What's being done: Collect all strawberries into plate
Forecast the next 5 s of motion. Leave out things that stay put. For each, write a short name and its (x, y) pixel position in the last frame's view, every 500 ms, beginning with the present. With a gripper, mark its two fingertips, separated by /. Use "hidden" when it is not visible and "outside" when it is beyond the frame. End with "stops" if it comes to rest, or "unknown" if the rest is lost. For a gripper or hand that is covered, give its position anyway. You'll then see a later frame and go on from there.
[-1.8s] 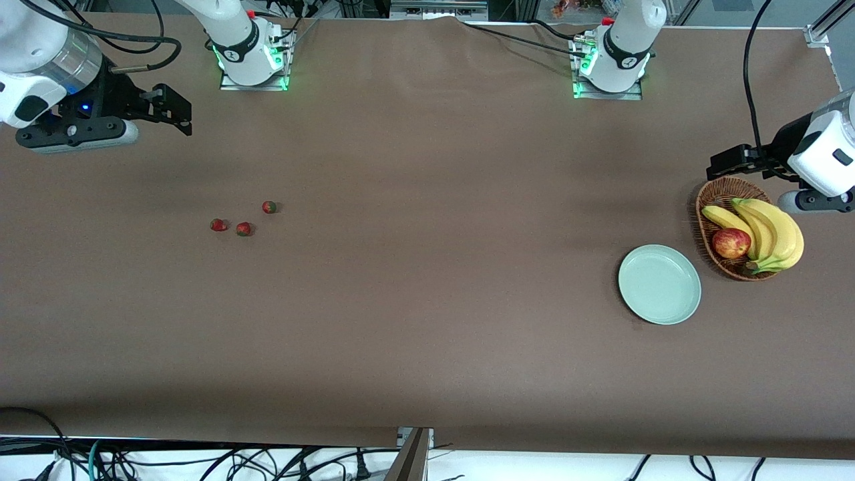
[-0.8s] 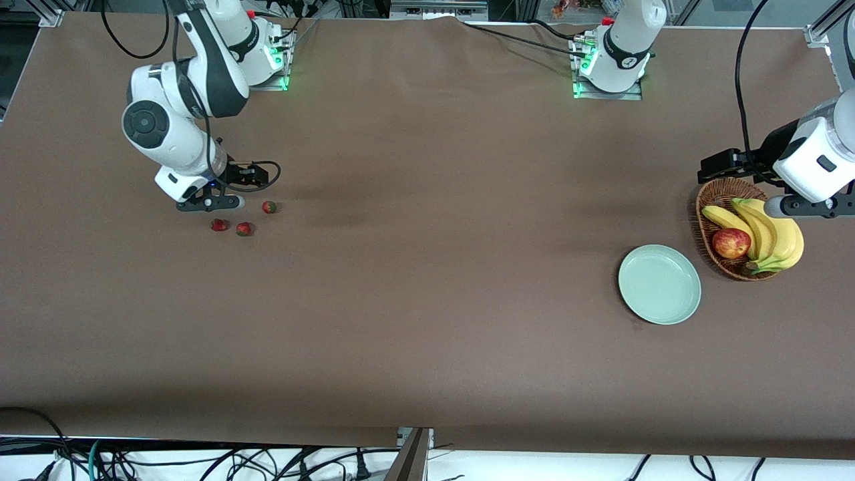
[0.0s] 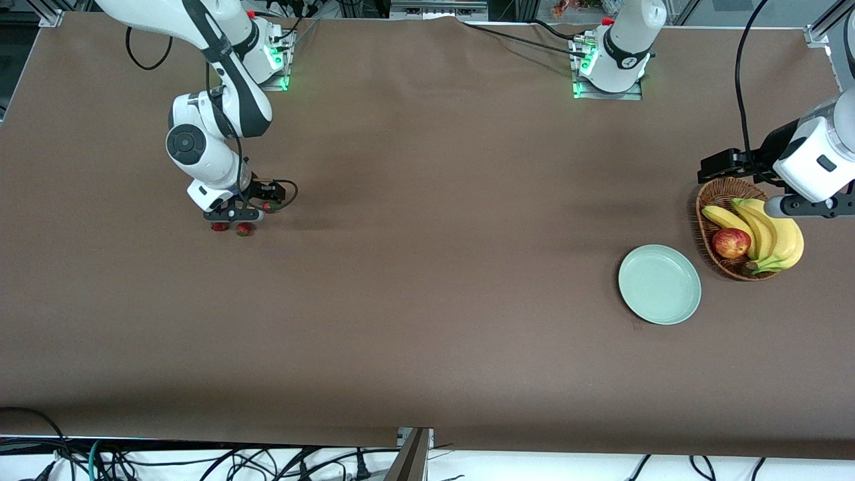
red strawberry: (269, 207) (269, 207) (269, 207) (269, 208) (288, 208) (404, 192) (527, 169) (572, 254) (565, 309) (553, 358) (539, 361)
robot's left gripper: (700, 178)/(751, 177) (700, 178)/(751, 177) (700, 178)/(750, 178) (696, 182)/(745, 182) (678, 179)/(728, 182) (676, 190)/(727, 193) (668, 205)/(716, 207) (661, 235)/(704, 235) (631, 259)/(671, 261) (594, 316)/(630, 318) (551, 351)/(589, 358)
robot's right gripper: (247, 201)/(277, 201) (255, 203)/(274, 203) (257, 205)/(275, 205) (257, 206)/(275, 206) (266, 215)/(279, 216) (383, 199)/(395, 203) (526, 167)/(539, 170) (559, 148)/(590, 156) (499, 170)/(537, 180) (354, 249)/(395, 249) (265, 284)/(305, 277)

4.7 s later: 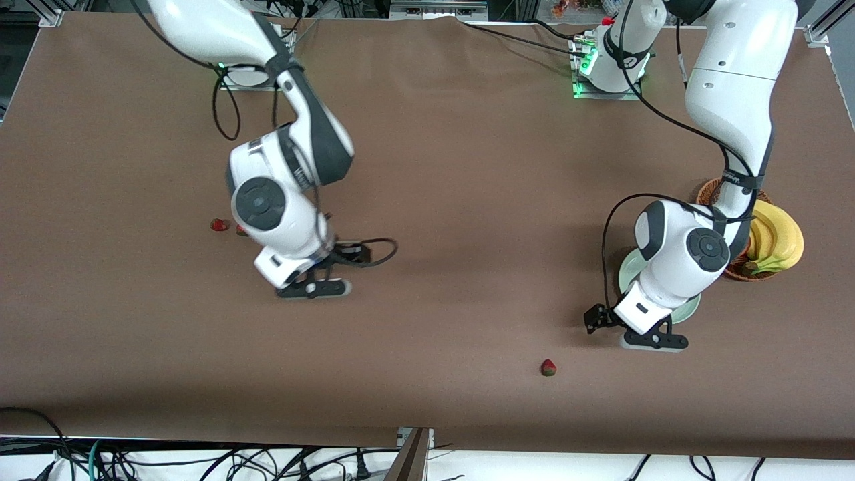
red strawberry: (548, 367) (534, 358) (537, 363) (537, 363) (537, 363) (543, 368) (599, 323) (659, 275) (657, 262) hidden hidden
robot's left gripper: (588, 331)/(624, 334) (531, 356)/(568, 365) (517, 361)/(553, 372) (519, 358)/(554, 370) (521, 359)/(547, 367) (533, 366)/(545, 370) (588, 342)/(602, 345) (660, 277)/(673, 281) (648, 256)/(664, 262) (655, 269)/(691, 282) (629, 270)/(663, 280)
robot's right gripper: (317, 266)/(357, 264) (244, 286)/(283, 279) (221, 275)/(259, 269) (222, 249)/(258, 245) (225, 224)/(256, 220) (230, 225)/(254, 222) (231, 233)/(252, 231) (238, 232)/(250, 231) (287, 243)/(299, 242) (421, 235)/(434, 235) (508, 199)/(536, 204)

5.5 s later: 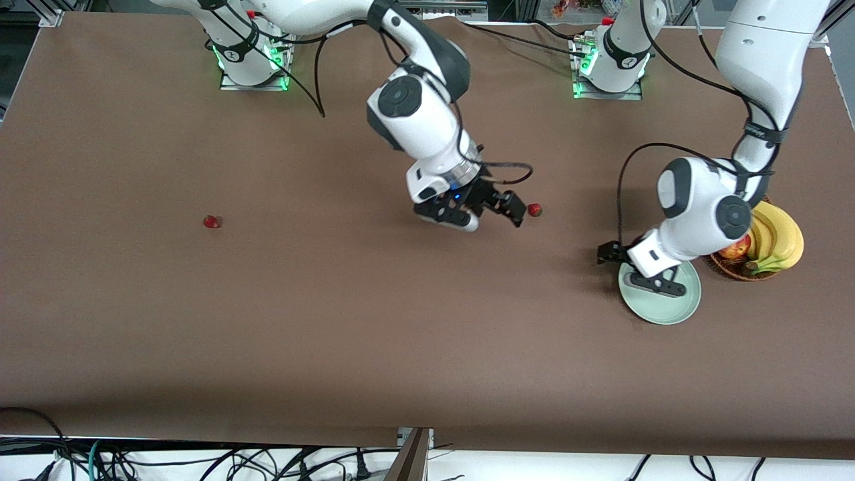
red strawberry: (534, 210) (536, 208) (536, 208) hidden hidden hidden hidden hidden (642, 266) stops
red strawberry: (211, 222) (211, 222) (211, 222) (211, 222) (211, 222) (212, 223) (214, 228) (216, 232) (261, 238) (367, 244) (472, 250)
robot's left gripper: (599, 261)/(632, 269) (551, 229)/(582, 225) (524, 203)/(555, 195) (525, 202)/(554, 198) (524, 207)/(549, 204) (531, 207)/(542, 206) (579, 235)/(591, 234) (634, 258)/(646, 259) (635, 264)/(655, 265) (629, 267)/(665, 267) (613, 262)/(649, 262)
robot's right gripper: (482, 215)/(518, 223) (349, 260)/(389, 259) (203, 245)/(241, 235) (172, 213)/(205, 204) (193, 214)/(224, 207) (196, 217)/(222, 211) (196, 222)/(217, 217) (203, 224)/(215, 222) (244, 242)/(255, 239) (397, 254)/(409, 255) (509, 235)/(522, 237)

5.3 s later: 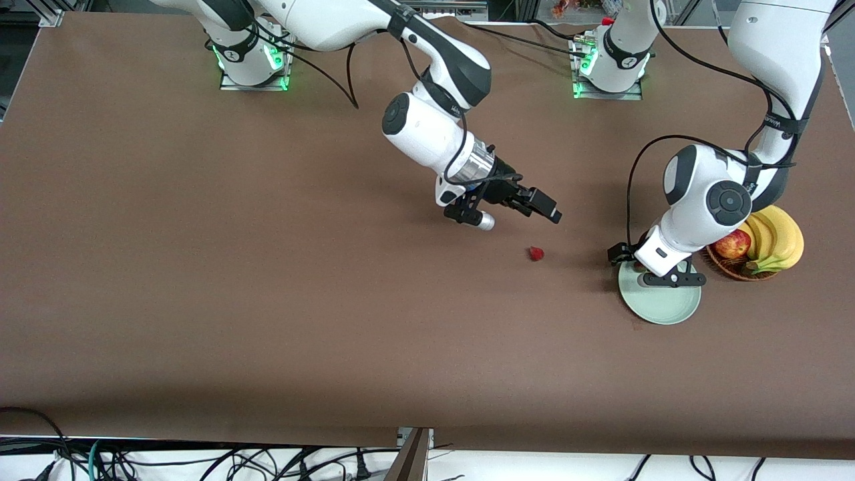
red strawberry: (534, 254) hidden hidden hidden hidden hidden hidden hidden (657, 282) (652, 284) (649, 285)
robot's left gripper: (613, 262)/(649, 262) (592, 257)/(628, 259) (522, 248)/(556, 247) (518, 249)/(551, 248) (519, 243)/(544, 243) (526, 245)/(539, 245) (567, 264)/(582, 265) (645, 278)/(660, 281) (650, 279)/(672, 284) (659, 279)/(700, 285) (686, 233)/(735, 240)
robot's right gripper: (532, 214)/(557, 220) (455, 235)/(493, 240) (359, 226)/(403, 223) (202, 169)/(254, 167) (130, 158)/(183, 157) (113, 149)/(165, 147) (109, 148)/(162, 146) (88, 155)/(141, 155) (74, 154)/(128, 155) stops

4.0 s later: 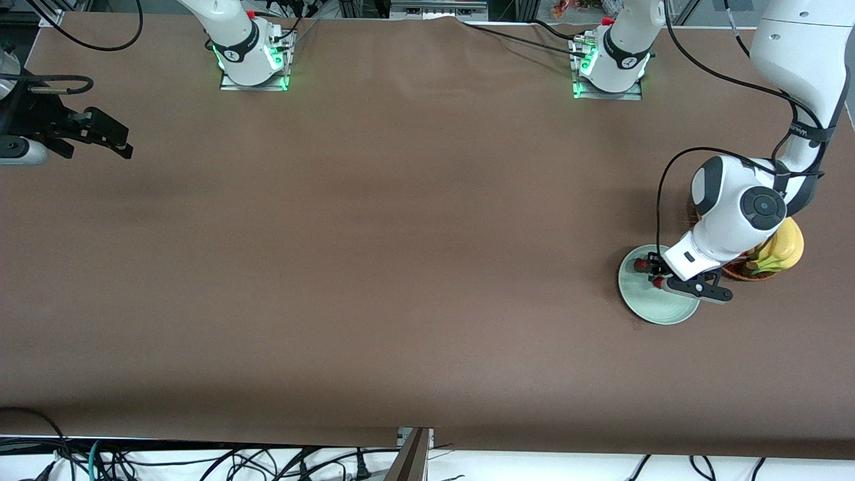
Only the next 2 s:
robot's left gripper: (650, 278)/(669, 282) (659, 281)/(699, 287) (681, 239)/(729, 246) (719, 176)/(772, 180) (717, 176)/(769, 174)

